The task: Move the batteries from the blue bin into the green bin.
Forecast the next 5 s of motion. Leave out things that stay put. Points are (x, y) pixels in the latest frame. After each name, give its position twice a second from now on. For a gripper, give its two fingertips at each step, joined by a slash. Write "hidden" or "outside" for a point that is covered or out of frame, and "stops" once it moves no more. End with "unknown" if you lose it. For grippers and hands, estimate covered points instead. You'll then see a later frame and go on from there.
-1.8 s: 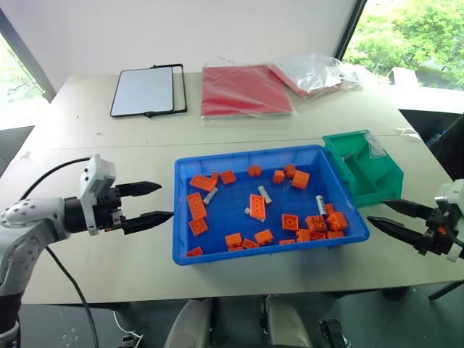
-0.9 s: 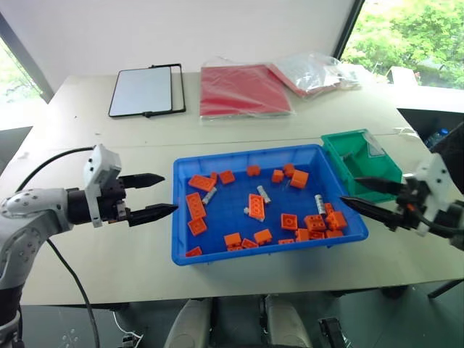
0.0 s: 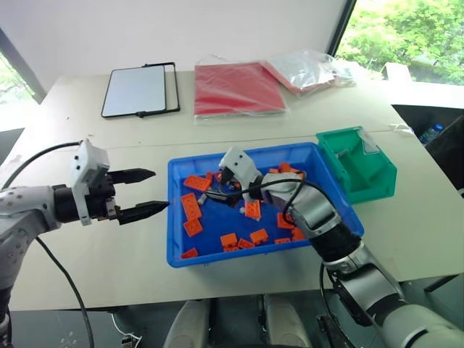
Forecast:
white battery: (204, 196) (203, 196) (203, 196) (202, 196) (199, 196) (198, 197) (203, 195) (212, 191) (306, 167) hidden (345, 170)
white battery: (249, 214) (248, 213) (247, 213) (247, 213) (243, 217) (240, 222) (239, 223) (240, 223) stops
long orange brick: (197, 183) (195, 183) (193, 185) (189, 187) (187, 187) (188, 183) (190, 182) (192, 184) (194, 184) stops
left gripper: (156, 173)/(170, 203) (156, 172)/(172, 201) (159, 171)/(176, 200) (164, 172)/(180, 201) (163, 176)/(179, 206) (158, 177)/(175, 207) (158, 174)/(175, 203) (160, 170)/(176, 199) (168, 169)/(182, 198) (172, 169)/(185, 198) (171, 171)/(184, 200)
right gripper: (216, 178)/(204, 193) (207, 182)/(196, 196) (211, 180)/(204, 190) (219, 176)/(218, 185) (206, 182)/(209, 203) (198, 186)/(201, 206) (204, 187)/(205, 202) (215, 189)/(215, 194) (306, 153)/(303, 156) (315, 164)/(303, 179) (260, 195)/(246, 219)

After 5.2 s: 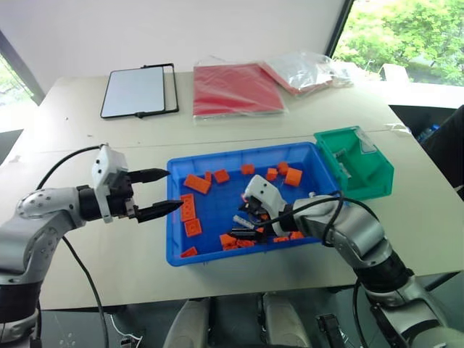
white battery: (244, 222) (249, 218) hidden (349, 178) hidden (350, 181) (350, 181) (349, 181) (350, 181) (349, 181) hidden
white battery: hidden hidden (262, 193) (258, 192) (260, 192) (260, 192) (260, 192) hidden hidden (253, 197) (298, 159)
long orange brick: (254, 203) (257, 201) (259, 202) (255, 201) (257, 201) (257, 201) (252, 202) (231, 205) (215, 206) stops
small orange brick: (271, 174) (274, 175) (275, 175) (271, 174) (272, 176) (275, 185) (275, 187) hidden hidden hidden (278, 188)
left gripper: (170, 173)/(183, 202) (170, 170)/(184, 199) (176, 162)/(190, 191) (179, 160)/(193, 189) (177, 164)/(191, 193) (173, 167)/(187, 196) (174, 161)/(188, 191) (173, 161)/(187, 190) (173, 162)/(186, 192) (177, 159)/(191, 189) (186, 165)/(199, 195)
right gripper: (239, 208)/(227, 233) (249, 194)/(245, 201) (293, 128)/(290, 131) (315, 139)/(309, 147) (270, 168)/(254, 190) (279, 188)/(260, 207) (266, 199)/(249, 214) (249, 199)/(233, 213) (244, 186)/(230, 199) (257, 191)/(247, 202) (294, 162)/(291, 166)

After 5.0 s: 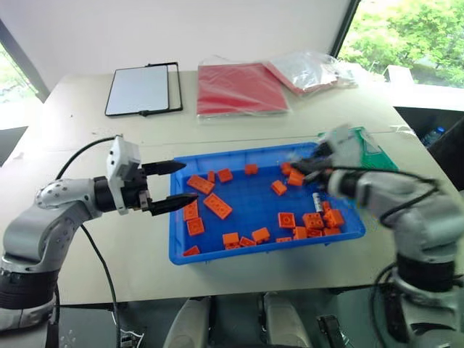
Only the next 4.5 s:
white battery: hidden (350, 183) hidden hidden hidden hidden hidden hidden (357, 190) (358, 191)
white battery: (298, 159) hidden hidden (347, 173) hidden hidden (347, 172) (350, 173) stops
white battery: (318, 202) (315, 201) (316, 202) hidden (309, 219) (310, 214) (311, 212) (312, 213) hidden (366, 173)
studded orange brick: (312, 220) (309, 219) (311, 220) (311, 222) (301, 224) (299, 224) (299, 224) (300, 226) stops
left gripper: (186, 165)/(199, 195) (201, 166)/(212, 197) (204, 167)/(215, 198) (203, 165)/(215, 196) (202, 159)/(215, 189) (205, 158)/(218, 189) (205, 161)/(218, 191) (203, 157)/(217, 187) (204, 154)/(219, 184) (207, 152)/(220, 182)
right gripper: (294, 162)/(291, 166) (332, 153)/(328, 157) (312, 182)/(303, 192) (295, 196)/(289, 202) (304, 159)/(299, 173) (319, 185)/(310, 199) (316, 202)/(310, 218) (320, 176)/(317, 183) (352, 133)/(349, 136) (364, 131)/(361, 135)

